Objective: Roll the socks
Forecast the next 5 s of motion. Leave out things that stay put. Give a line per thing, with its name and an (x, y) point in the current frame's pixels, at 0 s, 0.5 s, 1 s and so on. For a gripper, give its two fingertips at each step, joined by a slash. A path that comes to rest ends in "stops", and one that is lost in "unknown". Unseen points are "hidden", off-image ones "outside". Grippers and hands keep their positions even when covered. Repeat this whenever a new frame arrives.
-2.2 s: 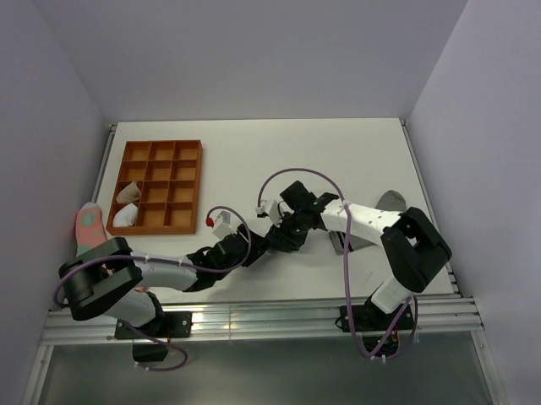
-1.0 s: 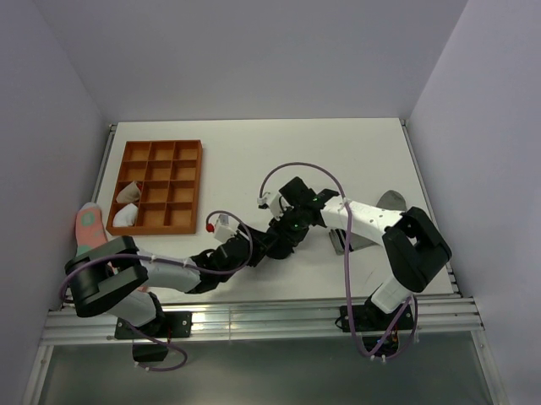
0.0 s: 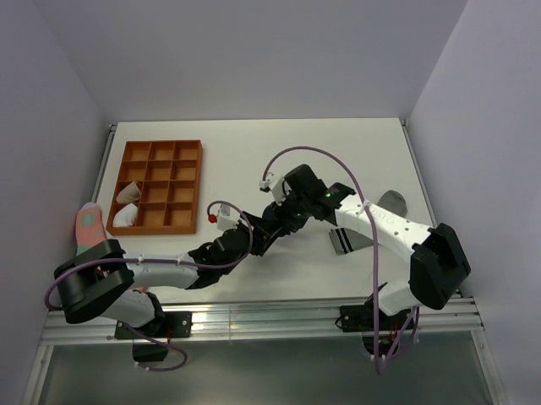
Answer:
dark rolled sock: (272, 215) (270, 213) (270, 212) (270, 213) (268, 214) (266, 215) (264, 217) (223, 201) (187, 189) (183, 191) (183, 206)
robot's left gripper: (276, 232)/(282, 221) (270, 230)/(275, 219) (267, 226)/(273, 216) (267, 222)/(272, 211) (269, 218)/(273, 207) (270, 214)/(273, 205) (269, 213)/(271, 209) (239, 201)/(242, 196) (180, 179)/(184, 174) (182, 182)/(186, 177) (183, 203)/(189, 199)
robot's right gripper: (281, 227)/(285, 222) (281, 224)/(284, 219) (280, 223)/(284, 218) (281, 220)/(285, 215) (276, 225)/(280, 220) (270, 228)/(273, 222) (268, 231)/(271, 225) (271, 230)/(280, 215) (289, 206)/(299, 192) (291, 210)/(299, 198) (292, 214)/(300, 202)

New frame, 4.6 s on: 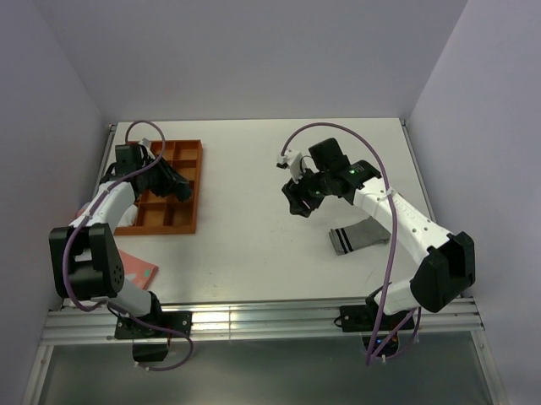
dark rolled sock: (183, 192) (183, 211) (180, 212) (176, 213) (173, 213) stops
robot's left gripper: (182, 187)/(187, 182) (183, 207)/(189, 202) (182, 215)/(187, 210) (177, 216)/(183, 212) (173, 216)/(180, 212) (170, 218)/(181, 211) (164, 214)/(178, 207) (164, 212)/(175, 206) (166, 213)/(173, 209) (164, 214)/(176, 207) (158, 189)/(170, 181)
robot's right gripper: (291, 211)/(299, 199) (292, 215)/(299, 203) (293, 220)/(300, 209) (293, 221)/(300, 210) (295, 225)/(302, 214) (295, 225)/(302, 214) (295, 225)/(302, 214) (295, 225)/(302, 214) (296, 225)/(302, 214) (297, 225)/(304, 214) (314, 222)/(323, 210)

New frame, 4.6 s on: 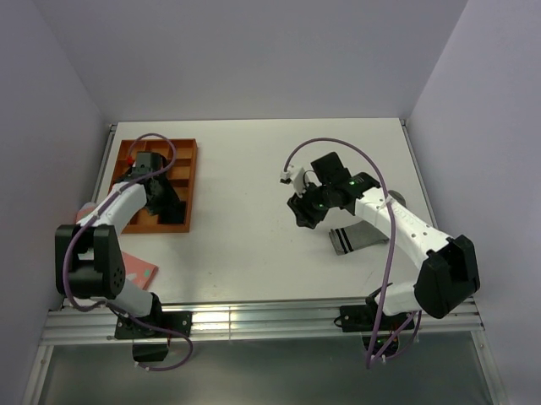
grey striped sock: (371, 226) (371, 226) (371, 226) (371, 226) (371, 226) (371, 226) (371, 226) (366, 223) (329, 219) (294, 224) (291, 231)
robot's left gripper: (161, 210)/(174, 203) (167, 184)/(180, 176) (197, 179)/(210, 174) (203, 183)/(215, 178) (204, 183)/(216, 178) (204, 184)/(216, 179) (205, 184)/(217, 179) (205, 186)/(217, 180) (194, 186)/(205, 180) (195, 206)/(203, 201) (210, 213)/(216, 210)
robot's right gripper: (298, 224)/(304, 213) (325, 227)/(335, 216) (336, 237)/(347, 227) (334, 239)/(344, 230) (334, 243)/(343, 234) (333, 245)/(341, 237) (334, 247)/(337, 244) (335, 244)/(336, 243) (296, 238)/(296, 238) (275, 258)/(275, 257) (271, 268)/(271, 267)

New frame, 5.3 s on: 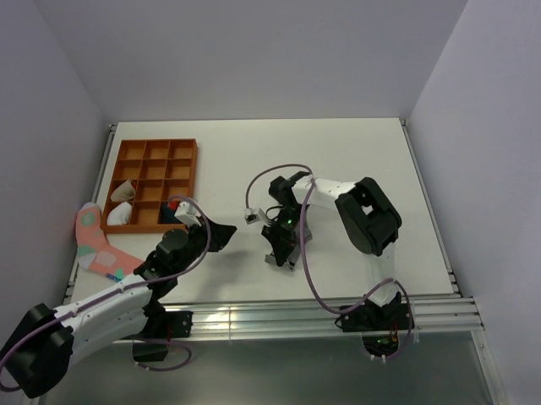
robot's left gripper: (232, 226)/(234, 226) (259, 237)/(263, 239) (275, 249)/(277, 252) (278, 254)/(281, 258) (277, 255)/(281, 261) (274, 252)/(279, 259) (275, 257)/(279, 263) (276, 259)/(279, 264) (280, 259)/(281, 260) (284, 255)/(284, 255) (283, 256)/(283, 256)
robot's right gripper: (278, 265)/(278, 264) (281, 266)/(281, 266) (282, 265)/(282, 265) (282, 266)/(282, 265) (283, 266)/(283, 266) (284, 266)/(284, 266) (284, 265)/(284, 265) (285, 264)/(285, 264) (286, 265)/(287, 264) (288, 256)/(290, 253) (298, 234)/(302, 231)

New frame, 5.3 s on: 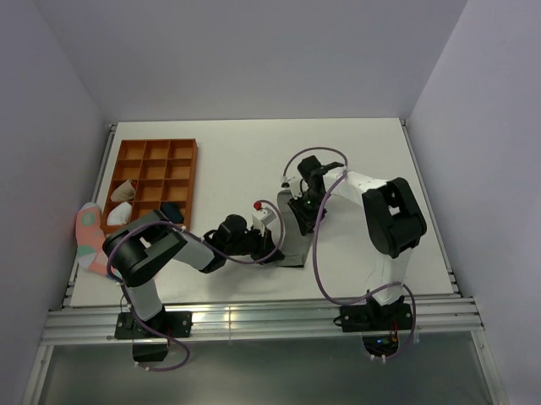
robot's left gripper: (283, 255)/(284, 256) (286, 254)/(286, 254) (291, 250)/(292, 250) (293, 250)/(293, 251) (296, 251)/(297, 251) (299, 252)/(299, 252) (299, 254)/(300, 254) (299, 255)/(300, 255) (299, 256)/(299, 256) (296, 259)/(296, 259) (293, 255)/(294, 255)
robot's right gripper: (303, 233)/(307, 231) (298, 225)/(302, 223) (298, 225)/(302, 222) (296, 214)/(304, 209) (325, 209)/(332, 203) (323, 239)/(326, 230) (316, 263)/(315, 253) (312, 265)/(311, 256) (311, 262)/(310, 258) (309, 263)/(309, 261) (308, 258)/(308, 257)

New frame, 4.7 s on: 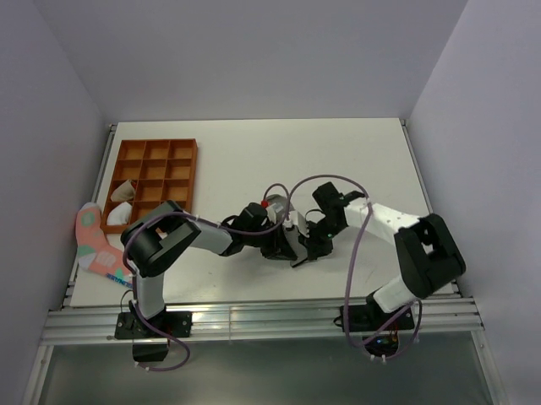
robot's left gripper: (295, 257)/(295, 257) (291, 253)/(291, 252) (277, 249)/(279, 249) (284, 246)/(289, 248) (294, 251)/(298, 256) (300, 257)/(304, 262) (301, 257)/(305, 260) (306, 259)/(307, 260) (310, 259)/(311, 260) (308, 260)/(308, 260) (298, 262)/(299, 262)
robot's right gripper: (309, 258)/(309, 257) (306, 257)/(306, 256) (309, 258)/(309, 258) (310, 260)/(311, 260) (311, 261)/(311, 261) (311, 261)/(311, 261) (311, 261)/(311, 261) (311, 262)/(312, 261) (313, 259)/(315, 254) (318, 242)/(323, 236) (329, 238)/(335, 231)

